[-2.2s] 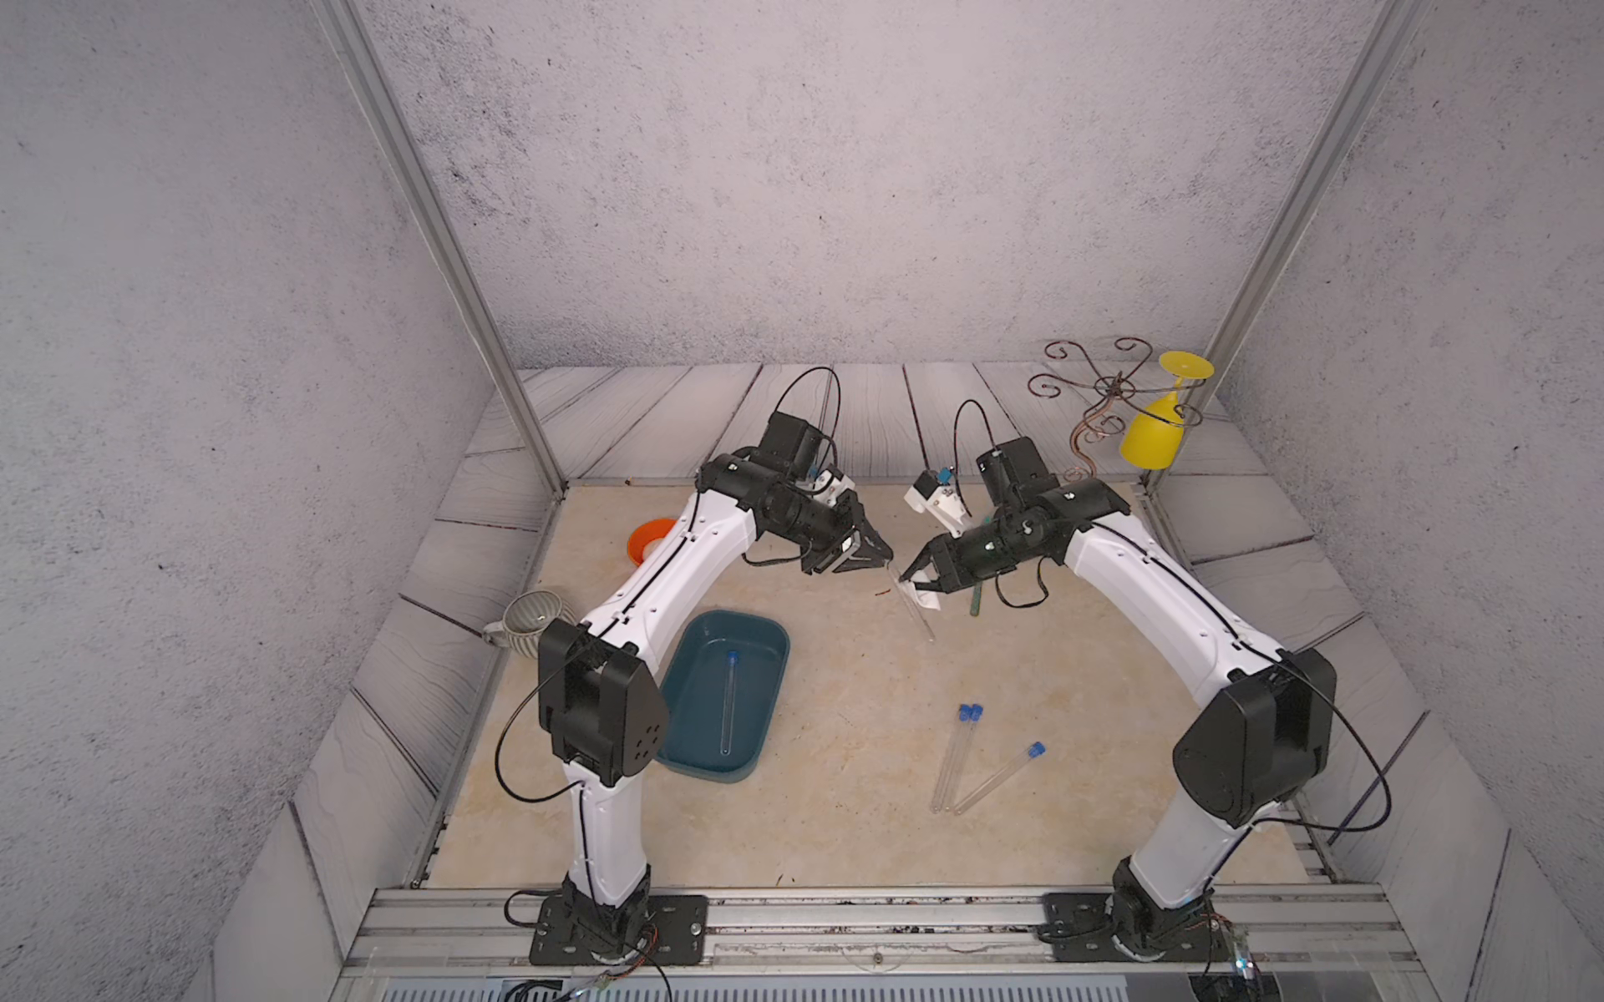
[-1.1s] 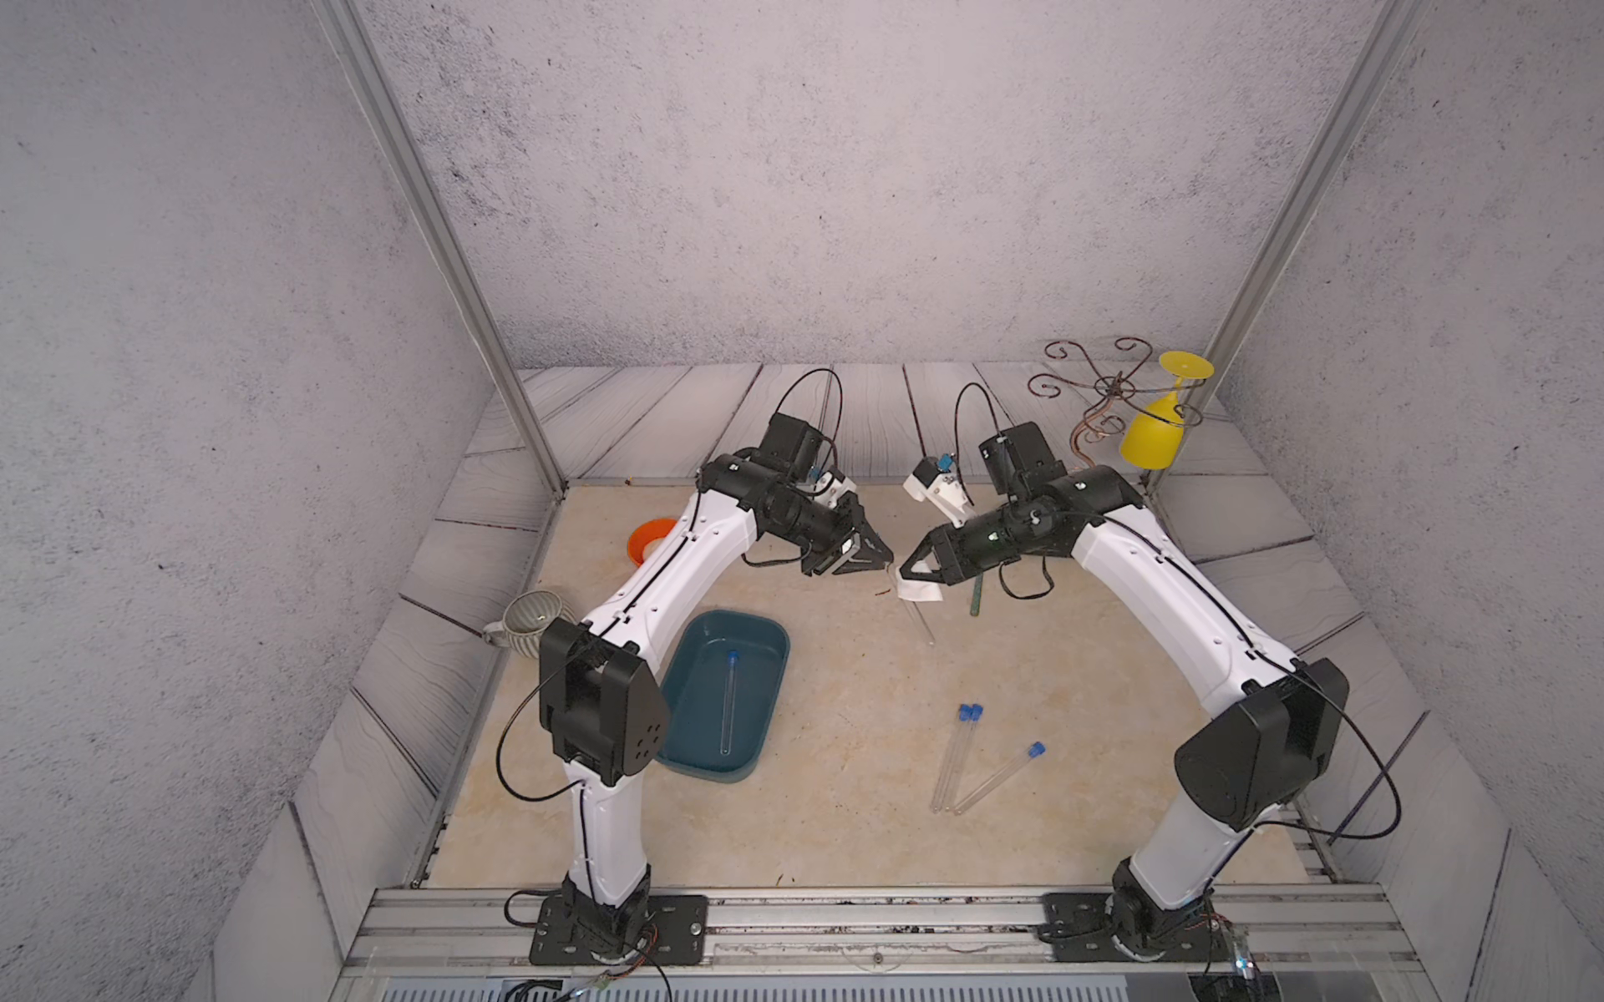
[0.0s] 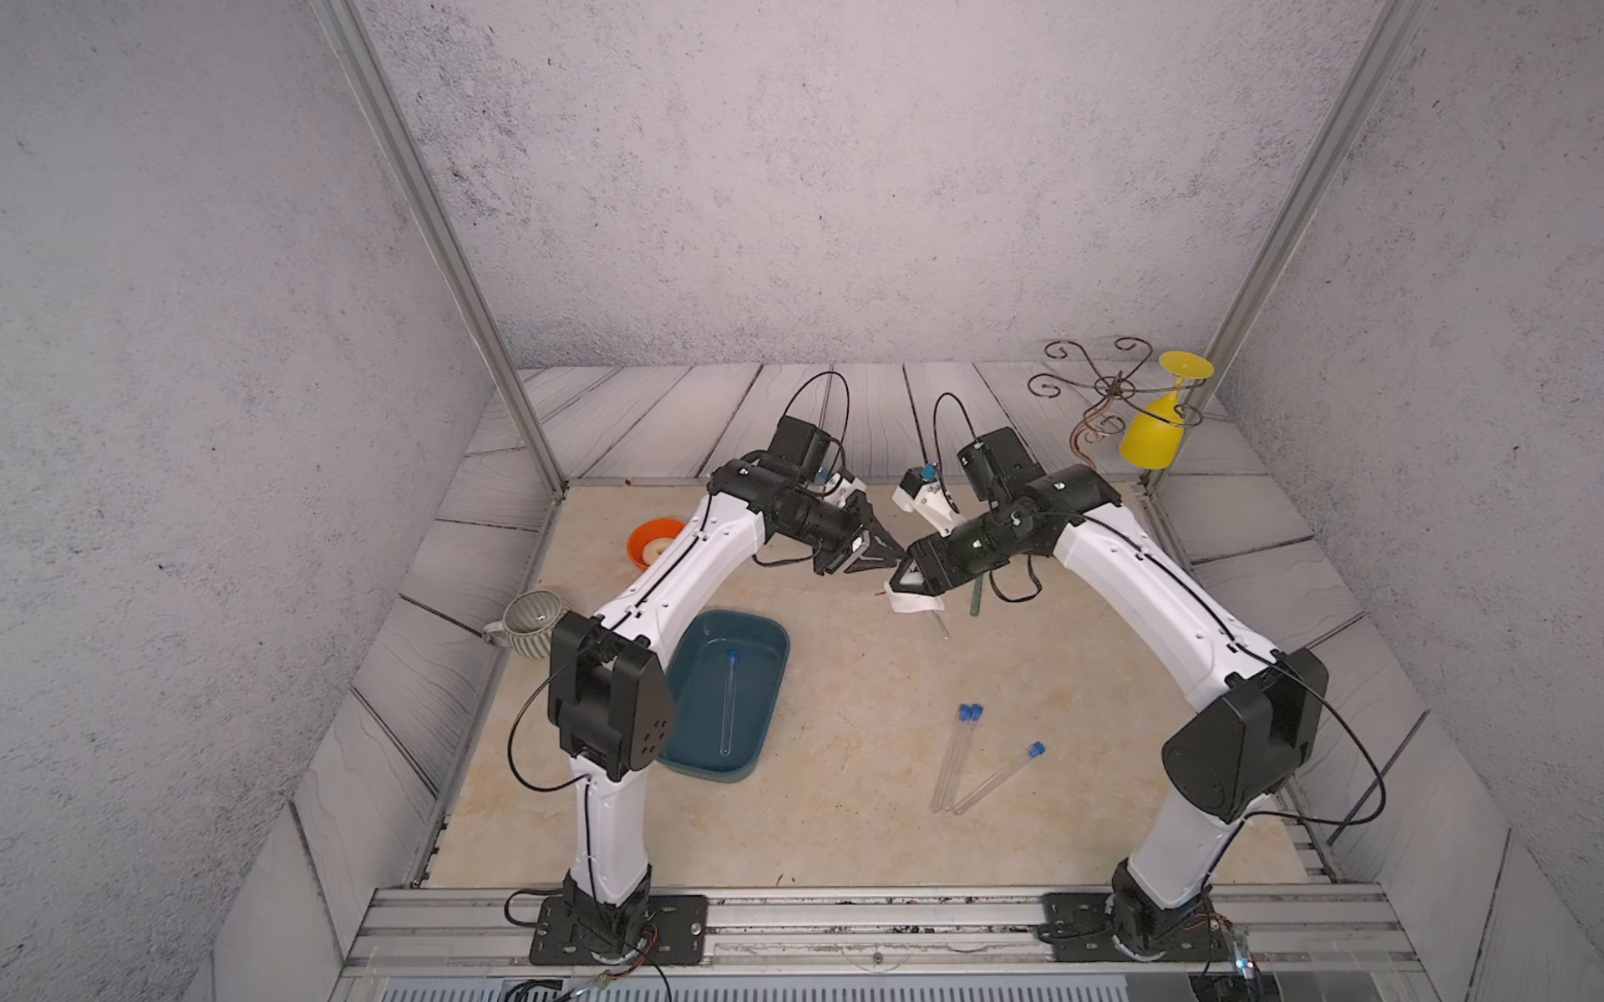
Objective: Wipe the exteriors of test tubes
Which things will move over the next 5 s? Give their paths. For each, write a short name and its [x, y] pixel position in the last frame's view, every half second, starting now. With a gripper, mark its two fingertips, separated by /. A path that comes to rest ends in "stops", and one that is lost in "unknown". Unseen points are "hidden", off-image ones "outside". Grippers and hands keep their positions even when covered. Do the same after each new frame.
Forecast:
white wipe: [915, 596] [915, 594] [918, 596] [922, 605] [928, 616] [918, 593] [919, 591] [925, 597] [936, 598] [947, 587] [931, 587]
robot's right gripper: [893, 586]/[915, 576] [896, 580]/[926, 566] [899, 584]/[927, 572] [904, 596]/[919, 591] [911, 612]/[921, 609] [906, 585]/[913, 583] [894, 581]/[900, 579] [893, 595]/[898, 594] [920, 587]/[926, 586] [947, 558]/[951, 559] [910, 575]/[914, 576]

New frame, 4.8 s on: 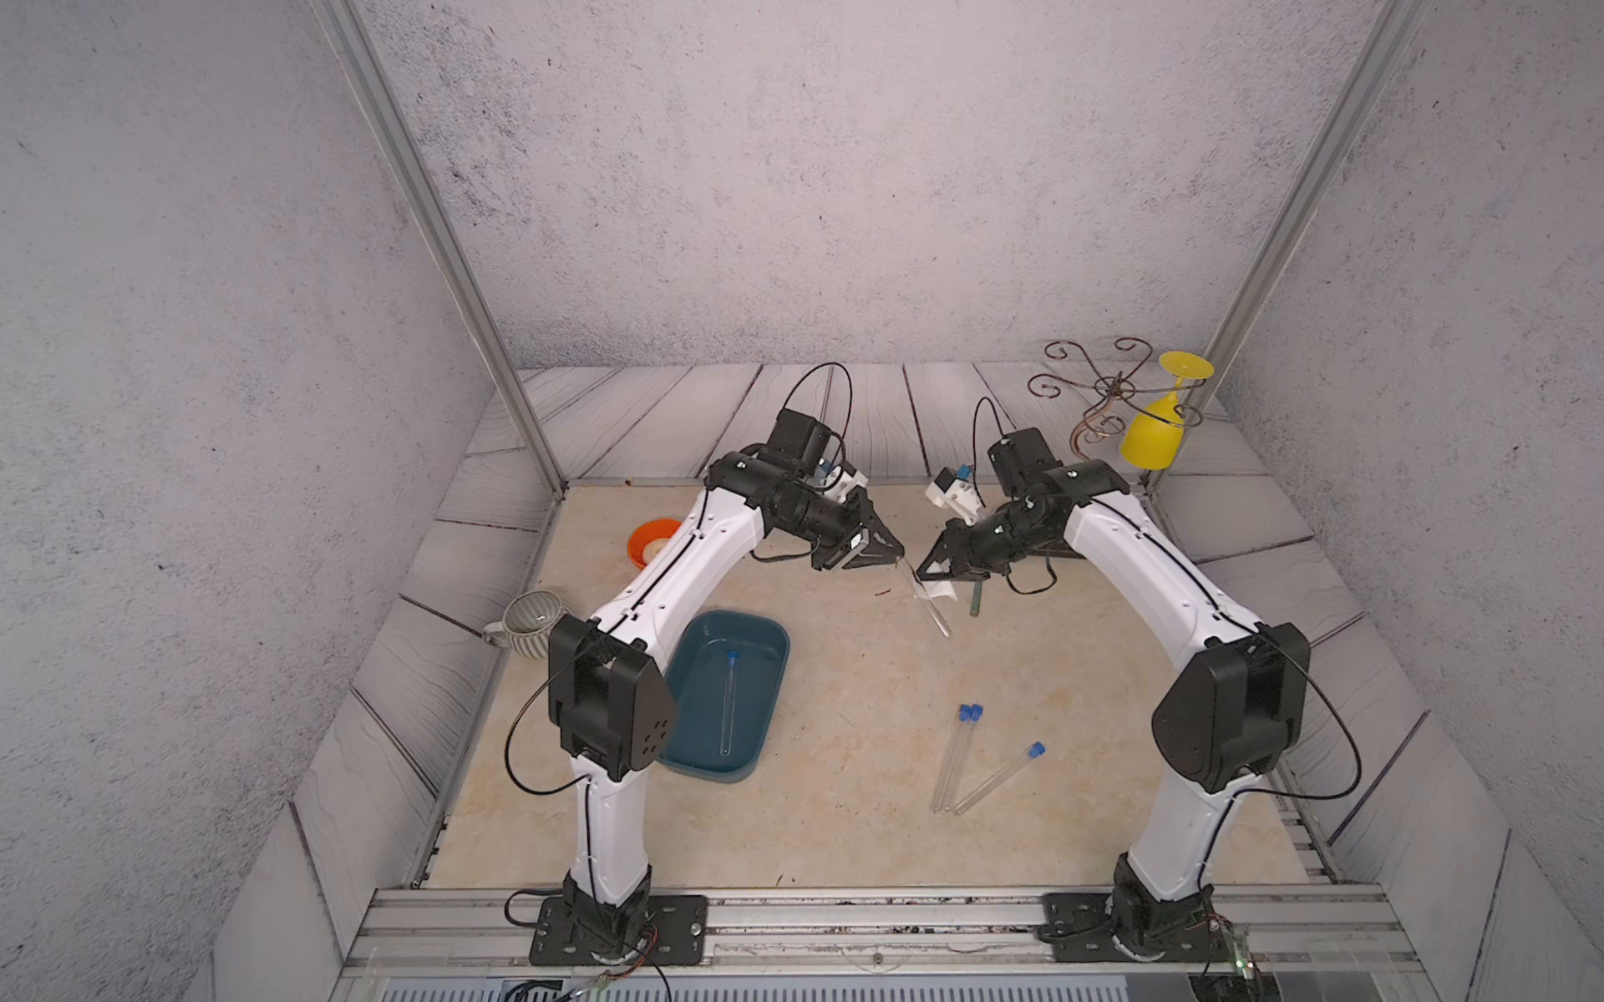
blue-capped test tube: [915, 591] [912, 589] [910, 585] [917, 576] [922, 569] [920, 563] [919, 559] [916, 559] [906, 556] [890, 551] [875, 546]
robot's left gripper: [895, 557]/[902, 552] [891, 557]/[898, 552] [885, 554]/[892, 548] [894, 542]/[901, 536] [902, 539]/[907, 532] [898, 537]/[903, 531] [895, 535]/[901, 528] [896, 532]/[902, 525] [882, 527]/[888, 521] [867, 520]/[873, 514] [847, 515]/[852, 509]
robot's right gripper: [919, 574]/[924, 575] [910, 579]/[913, 580] [928, 568]/[931, 571] [912, 546]/[914, 550] [908, 545]/[910, 548] [920, 541]/[922, 544] [928, 538]/[930, 541] [912, 552]/[914, 556] [913, 569]/[915, 573] stops

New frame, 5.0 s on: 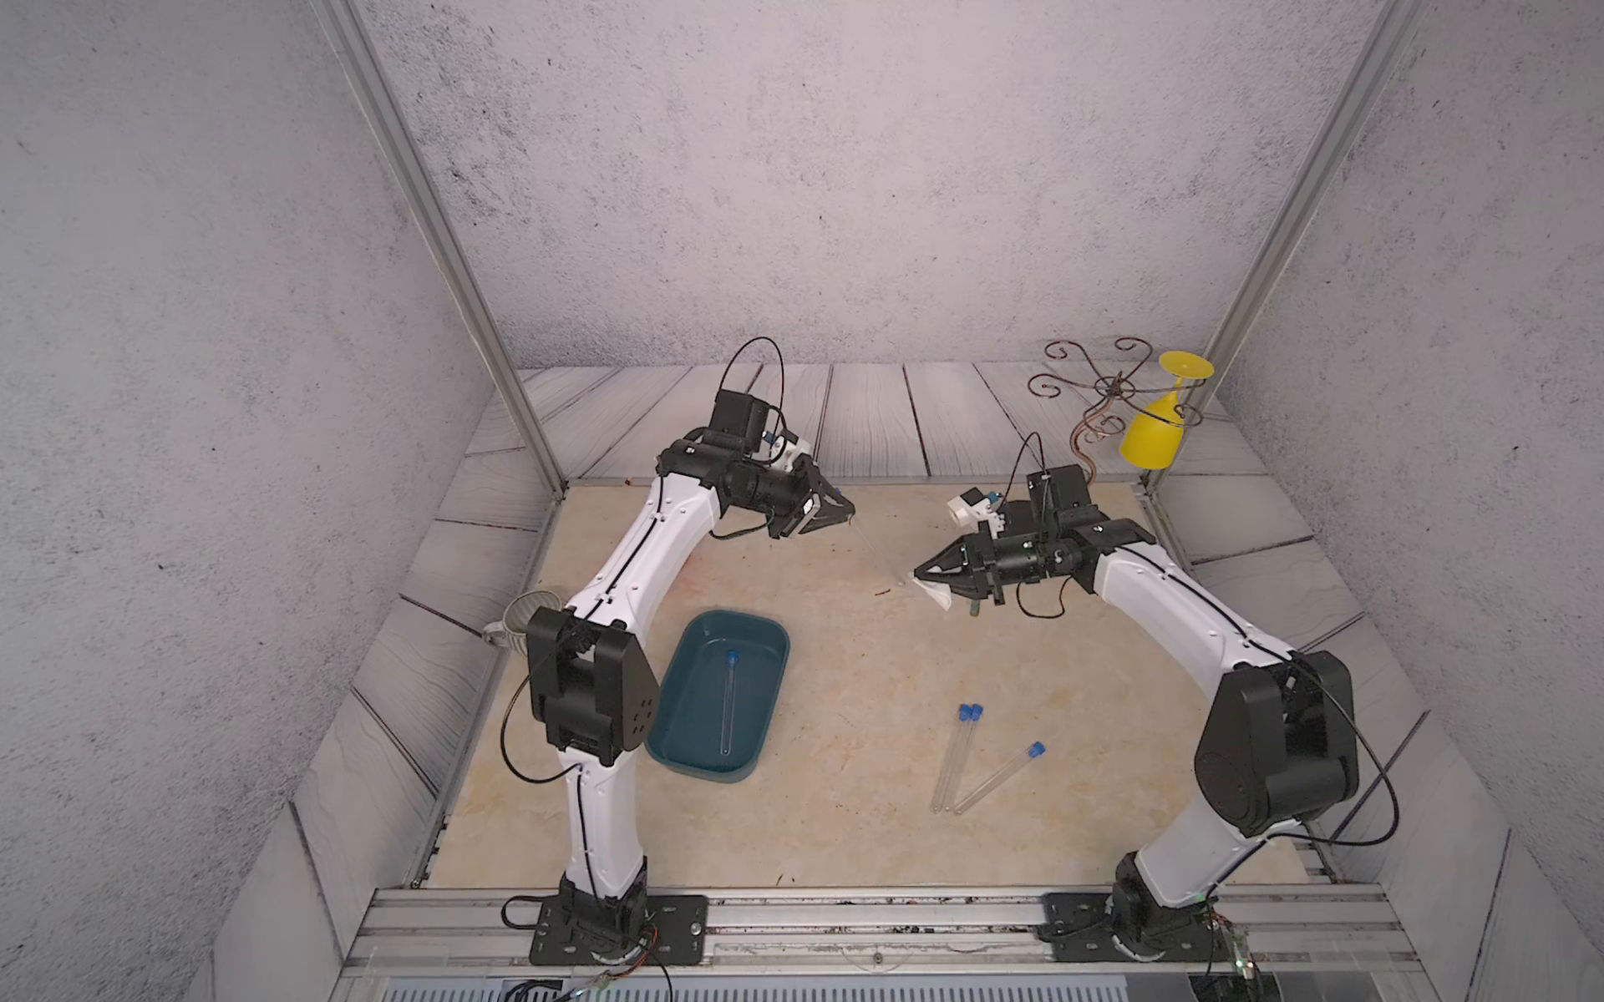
white wipe: [932, 589] [933, 589] [935, 590] [936, 592] [942, 593] [988, 600] [1034, 622] stops
blue-capped test tube: [875, 546] [803, 584] [729, 652] [702, 687] [697, 704] stops
robot's left gripper: [847, 515]/[852, 509] [788, 560]/[795, 555] [715, 618]/[723, 617] [702, 662]/[711, 662] [683, 655]/[737, 657] [865, 641]/[905, 658] [921, 716]/[953, 737] stops
robot's right gripper: [915, 574]/[917, 578] [918, 574]/[919, 578] [918, 578]/[920, 582] [920, 578]/[922, 581] [926, 578]/[928, 582] [986, 585]/[989, 590] [1017, 611]/[1020, 616] [1033, 608]/[1037, 613] stops

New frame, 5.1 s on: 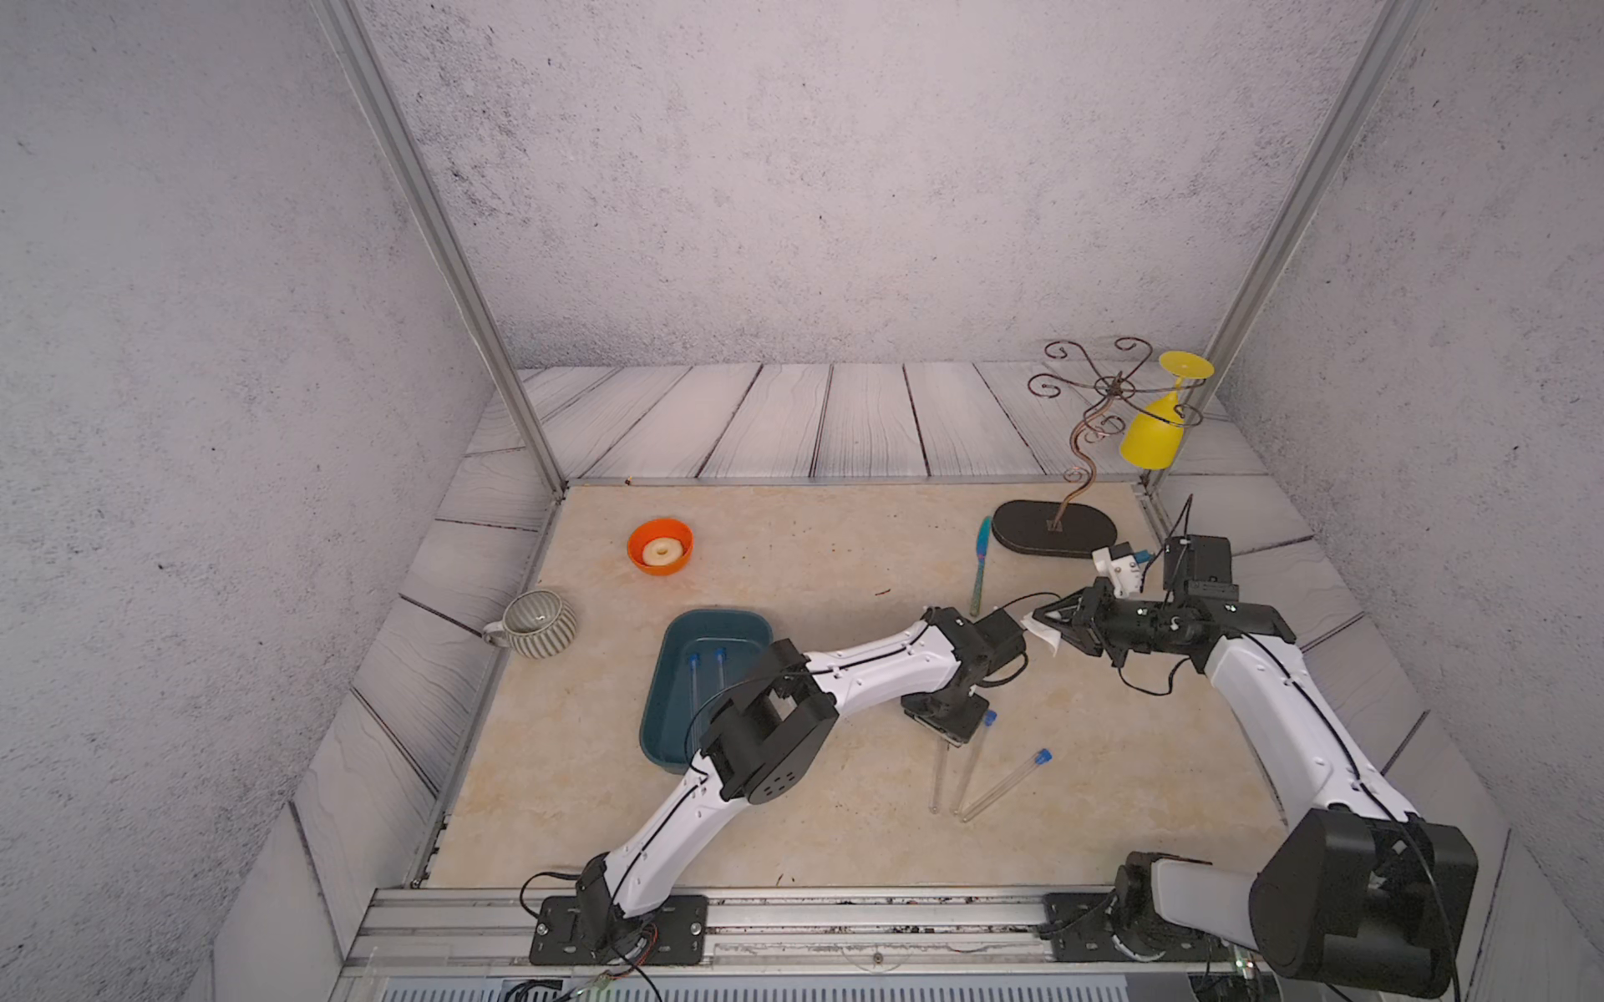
white wipe: [1040, 631] [1040, 632] [1035, 624] [1015, 629] [997, 631] [954, 636] [910, 642] [891, 638] stops
blue-capped test tube: [942, 759] [895, 740] [829, 714] [824, 711] [827, 701] [846, 674] [865, 647] [872, 632] [877, 629] [888, 629] [897, 626]
robot's left gripper: [928, 722]/[952, 737] [889, 705]/[904, 713] [821, 681]/[838, 684] [815, 680]/[832, 680] [824, 680]/[834, 680] [833, 631]/[843, 629] [861, 613]/[869, 607] [862, 604]/[870, 597] [862, 595]/[869, 588] [874, 597]/[882, 590] [882, 596]/[889, 589]
robot's right gripper: [1036, 614]/[1040, 619] [1035, 616]/[1038, 621] [1024, 609]/[1027, 614] [1009, 613]/[1012, 618] [987, 624]/[991, 628] [937, 637]/[941, 640] [881, 633]/[885, 634] [878, 632]/[882, 633] [871, 616]/[876, 616] [870, 612]/[881, 613] [875, 617]/[897, 617]

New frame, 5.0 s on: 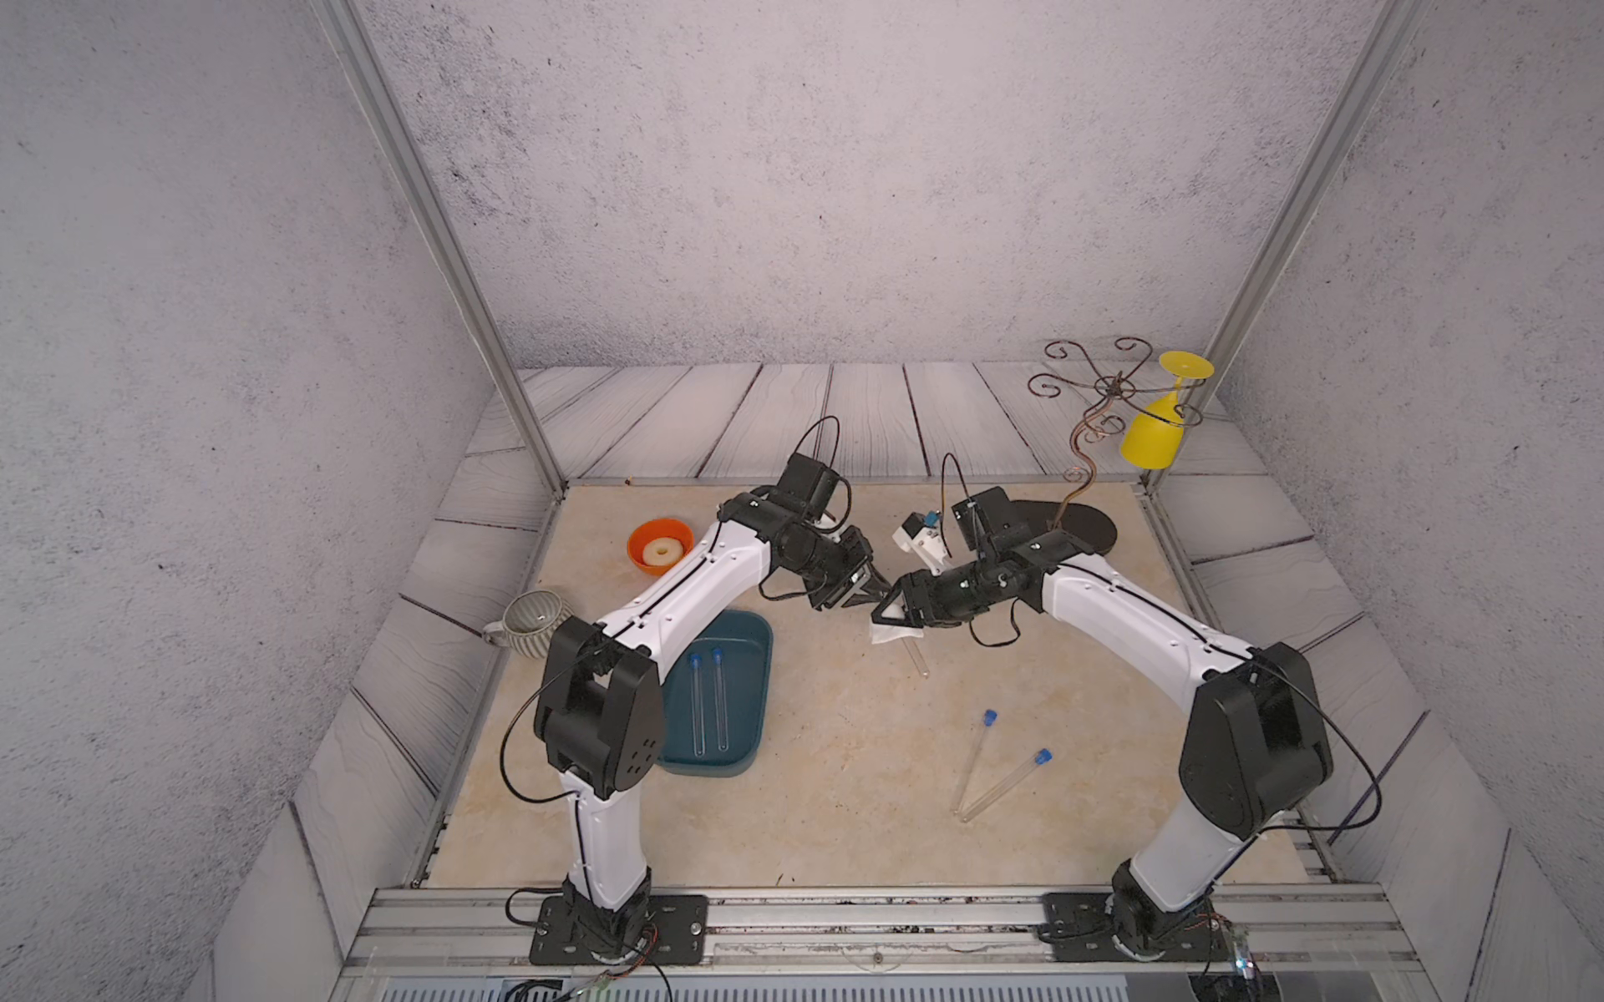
white wipe: [895, 629] [903, 634] [890, 636] [885, 664] [885, 664] [885, 660] [885, 643] [885, 625] [883, 614] [872, 628] [862, 641]
blue-capped test tube: [897, 626] [894, 619] [892, 621] [879, 630] [839, 639] [817, 651] [814, 647] [812, 644] [812, 640] [823, 632] [835, 624]
robot's left gripper: [882, 596]/[889, 589] [873, 588]/[880, 581] [873, 589]/[881, 582] [866, 594]/[874, 588] [823, 598]/[831, 592] [801, 612]/[810, 606] [799, 613]/[807, 608] [797, 613]/[805, 608] [804, 592]/[813, 587] [817, 589]/[826, 584] [825, 584]/[834, 578]
robot's right gripper: [875, 617]/[897, 617] [895, 613]/[915, 612] [897, 600]/[907, 599] [915, 597]/[939, 599] [898, 670]/[933, 668] [872, 668]/[906, 659] [894, 657]/[900, 655] [898, 664]/[898, 664] [890, 620]/[891, 620] [867, 637]/[867, 637] [855, 639]/[855, 639]

